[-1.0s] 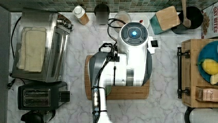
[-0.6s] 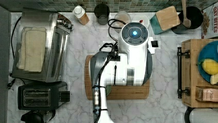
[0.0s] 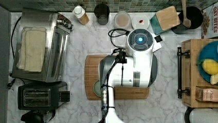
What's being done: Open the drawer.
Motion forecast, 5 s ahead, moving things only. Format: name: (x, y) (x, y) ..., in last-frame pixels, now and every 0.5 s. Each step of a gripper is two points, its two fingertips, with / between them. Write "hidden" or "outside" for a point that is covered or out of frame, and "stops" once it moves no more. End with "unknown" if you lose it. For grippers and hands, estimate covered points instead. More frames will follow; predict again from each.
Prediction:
gripper: (144, 60)/(128, 55) (154, 60)/(137, 58) (162, 59)/(146, 58) (172, 65)/(157, 64) (188, 69)/(173, 69) (191, 71)/(175, 69) (189, 70)/(174, 68) (185, 69)/(170, 67) (186, 66)/(171, 64) (182, 71)/(167, 69) (180, 72)/(166, 71)

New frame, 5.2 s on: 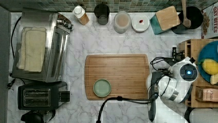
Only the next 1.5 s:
wooden drawer with black handle: (200, 73) (186, 73) (171, 73) (170, 73)
gripper: (177, 72)/(163, 71) (162, 71)/(148, 68) (146, 71)/(132, 68) (145, 71)/(132, 68)

